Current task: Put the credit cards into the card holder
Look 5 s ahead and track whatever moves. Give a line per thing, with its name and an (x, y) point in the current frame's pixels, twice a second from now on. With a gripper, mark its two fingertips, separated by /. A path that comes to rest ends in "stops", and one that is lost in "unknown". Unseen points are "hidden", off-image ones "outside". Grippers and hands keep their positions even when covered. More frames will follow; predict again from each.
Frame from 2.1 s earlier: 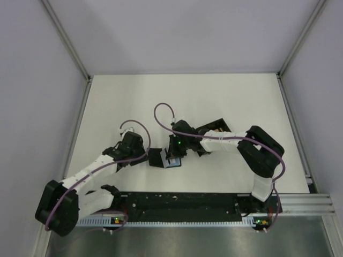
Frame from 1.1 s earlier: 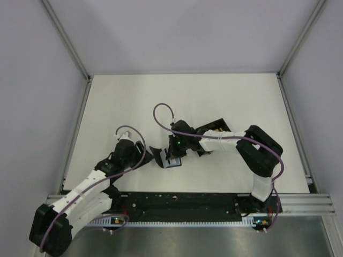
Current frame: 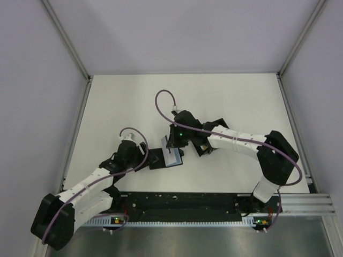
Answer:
grey card with black stripe: (168, 146) (181, 149) (181, 150) (181, 152) (179, 152) (172, 153) (169, 154) (174, 155) stops
robot's left gripper: (148, 164)/(157, 159) (151, 163)/(157, 160) (153, 162)/(155, 161) (153, 163)/(154, 163) (154, 163)/(154, 163) (155, 162)/(155, 162) stops
robot's right gripper: (167, 147)/(167, 147) (180, 151)/(180, 151) (182, 152)/(182, 152) (182, 153)/(182, 153) (182, 153)/(182, 153) (172, 154)/(172, 154) (167, 154)/(167, 154) (171, 155)/(171, 155) (172, 155)/(172, 155) (170, 155)/(170, 155) (167, 157)/(170, 158)

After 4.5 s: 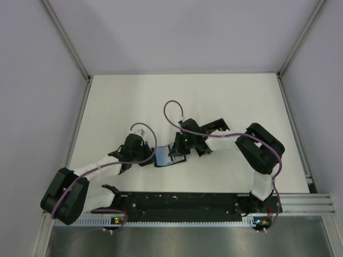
robot's left gripper: (157, 160)/(157, 160) (157, 160)/(157, 160) (158, 160)/(158, 160) (158, 160)/(158, 160) (157, 160)/(157, 160) (147, 158)/(156, 156) (151, 150)/(161, 147) (182, 142)/(189, 141) (188, 147)/(196, 146) stops
robot's right gripper: (170, 155)/(170, 155) (166, 157)/(170, 158) (169, 156)/(176, 156) (162, 159)/(168, 158) (164, 157)/(172, 156) (179, 134)/(187, 134) (197, 133)/(206, 134) (196, 139)/(204, 140) (195, 140)/(203, 142) (193, 138)/(199, 140) (193, 138)/(201, 140)

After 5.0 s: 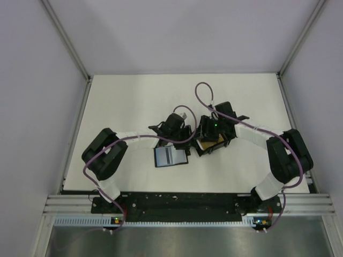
grey card with black stripe: (199, 142) (199, 142) (199, 143) (200, 143) (200, 143) (201, 142) (203, 141) (203, 140) (203, 139) (196, 139) (181, 144)
robot's left gripper: (190, 148)/(196, 146) (190, 148)/(197, 147) (191, 148)/(197, 147) (191, 148)/(197, 147) (191, 148)/(197, 147) (191, 148)/(197, 147) (190, 147)/(197, 146) (189, 147)/(195, 146) (182, 142)/(191, 141) (155, 146)/(167, 141) (143, 159)/(154, 153)
robot's right gripper: (193, 139)/(201, 141) (193, 139)/(198, 141) (194, 138)/(197, 140) (194, 138)/(197, 139) (196, 137)/(197, 138) (199, 137)/(200, 137) (204, 141)/(205, 141) (208, 134)/(208, 134) (209, 129)/(210, 129) (204, 126)/(204, 126) (176, 142)/(176, 142)

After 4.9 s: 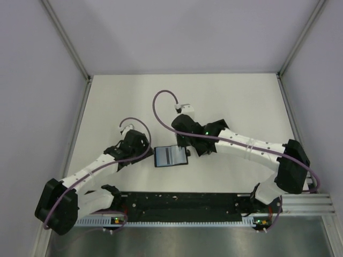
grey card with black stripe: (181, 143) (181, 153) (181, 157) (180, 157) (180, 156) (185, 150) (176, 143) (168, 146) (171, 145) (174, 143) (178, 152)
robot's left gripper: (141, 157)/(153, 151) (151, 162)/(161, 157) (156, 161)/(160, 159) (161, 157)/(163, 156) (165, 154)/(166, 154) (164, 156)/(164, 156) (163, 157)/(163, 157) (166, 155)/(166, 155) (166, 155)/(166, 155) (163, 157)/(163, 157) (160, 161)/(160, 161)
robot's right gripper: (179, 139)/(179, 139) (181, 153)/(182, 153) (182, 156)/(182, 156) (182, 156)/(182, 156) (182, 156)/(182, 156) (183, 150)/(183, 150) (172, 143)/(172, 143) (168, 144)/(168, 144) (173, 144)/(173, 144) (174, 142)/(174, 142) (179, 150)/(179, 150)

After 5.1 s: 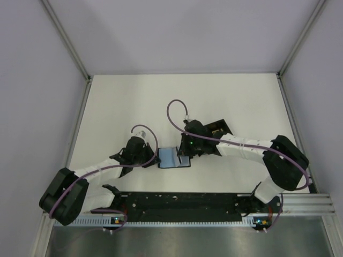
robot's left gripper: (160, 161)/(160, 161) (160, 161)/(160, 161) (160, 161)/(160, 161) (159, 161)/(159, 161) (159, 161)/(159, 161) (159, 161)/(159, 161) (159, 161)/(159, 161) (159, 161)/(159, 161) (154, 162)/(158, 160) (146, 156)/(156, 152) (162, 148)/(172, 146)
robot's right gripper: (178, 154)/(178, 154) (178, 155)/(178, 155) (179, 156)/(179, 156) (176, 156)/(176, 156) (174, 155)/(174, 155) (171, 155)/(178, 156) (168, 158)/(175, 158) (164, 160)/(170, 160) (169, 145)/(177, 145) (200, 130)/(210, 131) (207, 138)/(216, 139)

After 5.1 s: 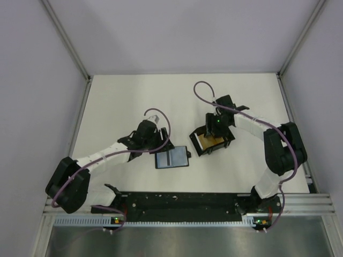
pale grey card: (199, 142) (195, 144) (191, 146) (191, 146) (191, 146) (191, 146) (191, 146) (191, 146) (191, 146) (191, 144) (192, 143)
robot's left gripper: (164, 149)/(174, 147) (177, 145)/(186, 143) (182, 144)/(190, 142) (181, 143)/(190, 140) (180, 138)/(188, 136) (183, 138)/(191, 136) (184, 138)/(191, 136) (185, 140)/(191, 138) (186, 142)/(191, 140) (185, 143)/(190, 141) (181, 134)/(188, 131)
robot's right gripper: (205, 137)/(214, 137) (204, 139)/(210, 139) (203, 139)/(211, 140) (200, 133)/(208, 134) (192, 154)/(200, 155) (189, 157)/(199, 159) (189, 155)/(196, 157) (190, 154)/(195, 156) (191, 152)/(193, 153) (191, 154)/(191, 154) (196, 141)/(197, 141)

